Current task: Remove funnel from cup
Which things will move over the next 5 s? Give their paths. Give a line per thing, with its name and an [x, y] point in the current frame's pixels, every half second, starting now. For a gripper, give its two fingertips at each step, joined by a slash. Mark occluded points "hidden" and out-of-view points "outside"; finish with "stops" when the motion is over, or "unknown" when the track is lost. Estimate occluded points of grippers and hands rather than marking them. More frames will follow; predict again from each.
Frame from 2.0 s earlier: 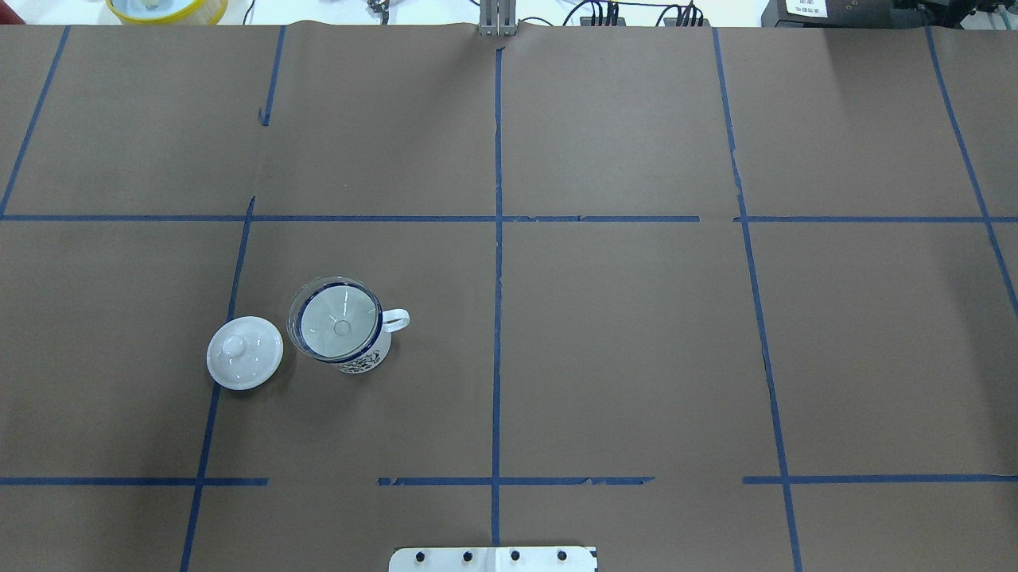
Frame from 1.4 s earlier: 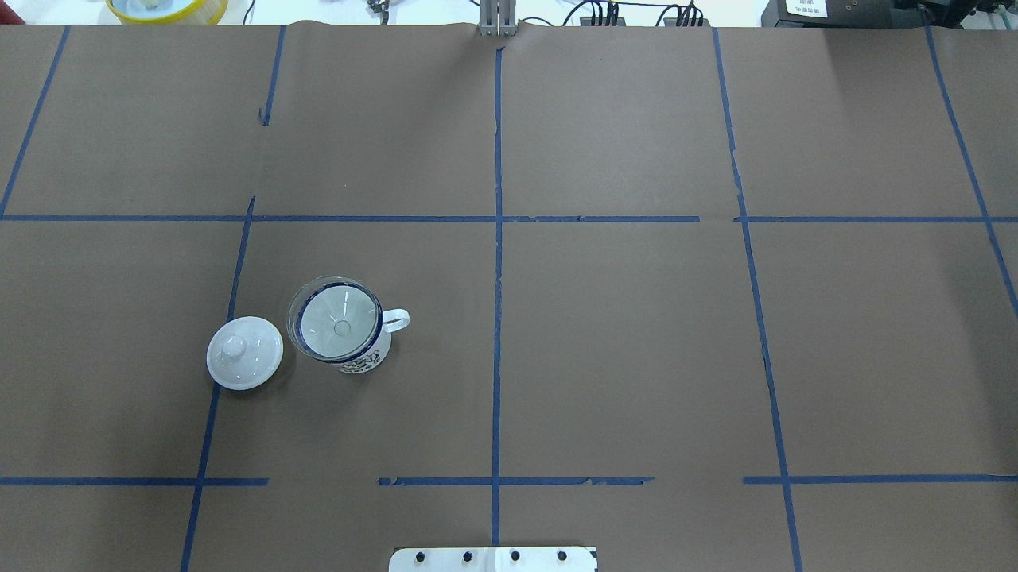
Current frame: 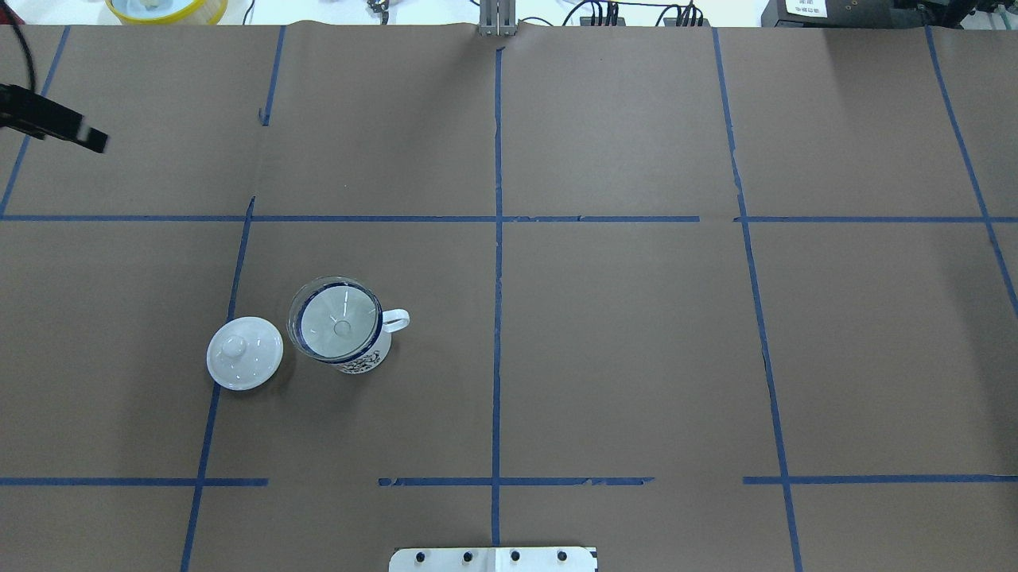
clear glass funnel: [336, 321] [336, 321] [336, 321] [336, 321] [336, 321] [334, 318] [322, 291] [322, 239] [341, 157] [340, 113] [344, 118]
robot's left gripper: [50, 133]/[104, 146] [250, 214]/[315, 213] [325, 292]/[391, 288] [346, 311]/[398, 308] [359, 313]/[396, 311] [374, 312]/[385, 311] [355, 301]/[358, 301] [363, 215]/[366, 214] [358, 101]/[359, 99] [342, 76]/[343, 74] [347, 86]/[348, 81]

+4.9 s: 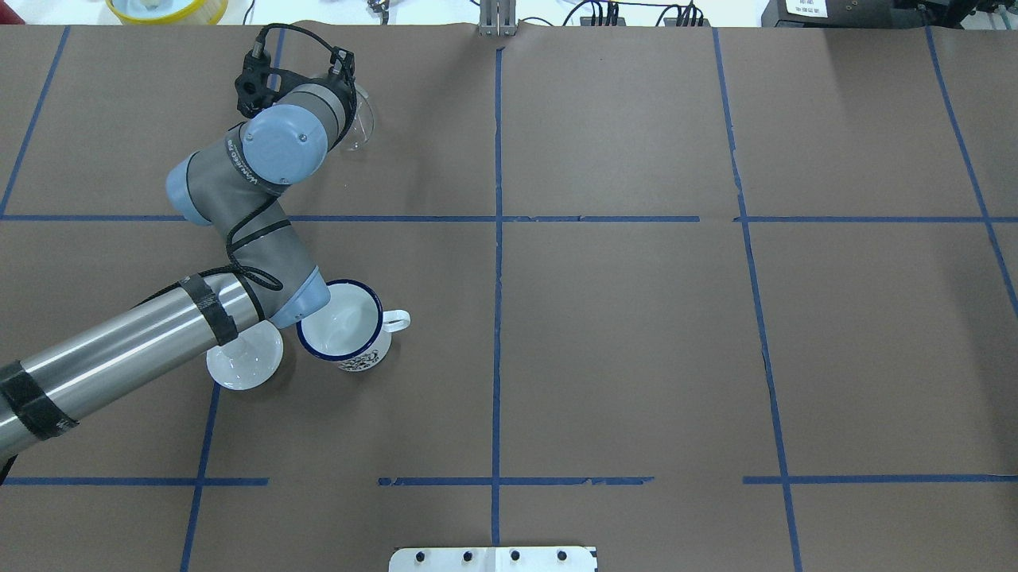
robot's left gripper: [347, 84]/[348, 81] [340, 108]/[357, 62] [312, 139]/[354, 102] [199, 193]/[265, 183] [154, 257]/[222, 258] [195, 311]/[257, 313] [198, 333]/[259, 336] [205, 340]/[261, 343] [218, 343]/[254, 345] [224, 343]/[251, 345] [216, 336]/[239, 338]

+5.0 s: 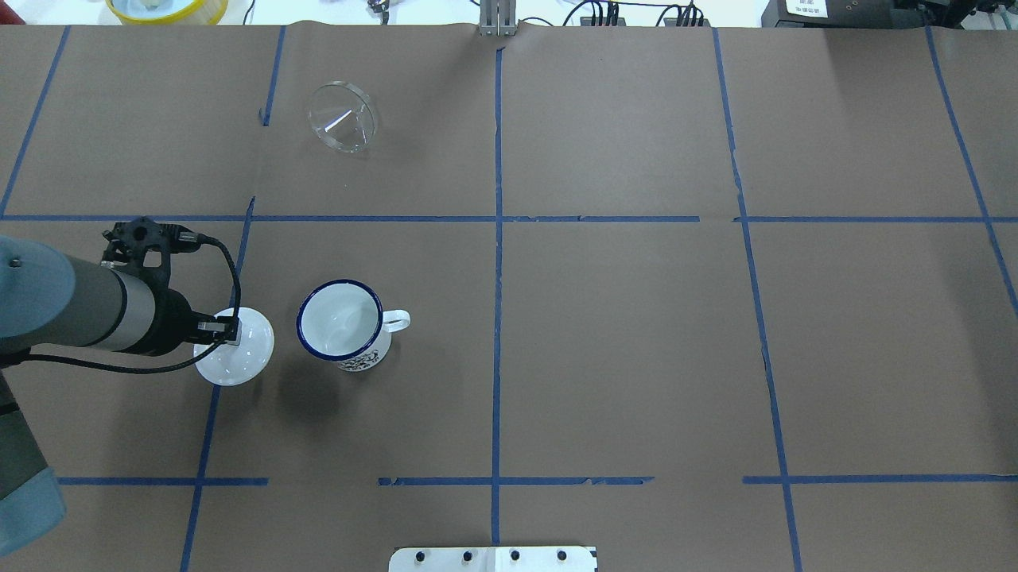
white lid with knob: [234, 346] [230, 319] [294, 297] [324, 302] [336, 318] stops
robot's left gripper: [213, 335]/[237, 336] [202, 308]/[228, 308] [273, 286]/[300, 284] [305, 286]/[331, 283] [317, 307]/[343, 304] stops

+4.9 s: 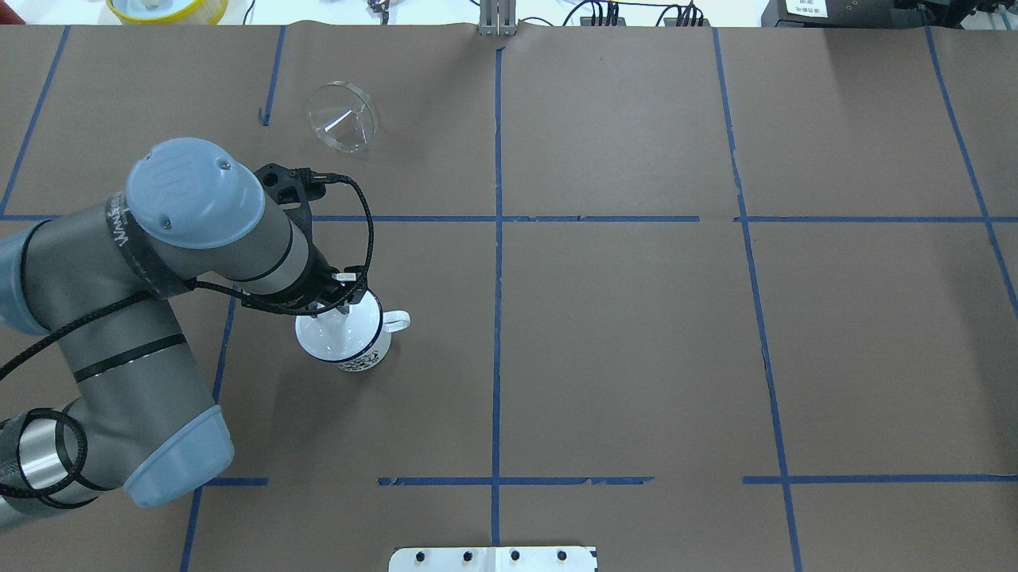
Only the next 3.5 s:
robot's left gripper: [318, 310]/[344, 307] [313, 311]/[348, 306] [290, 298]/[355, 291] [163, 236]/[229, 247] outside outside outside outside

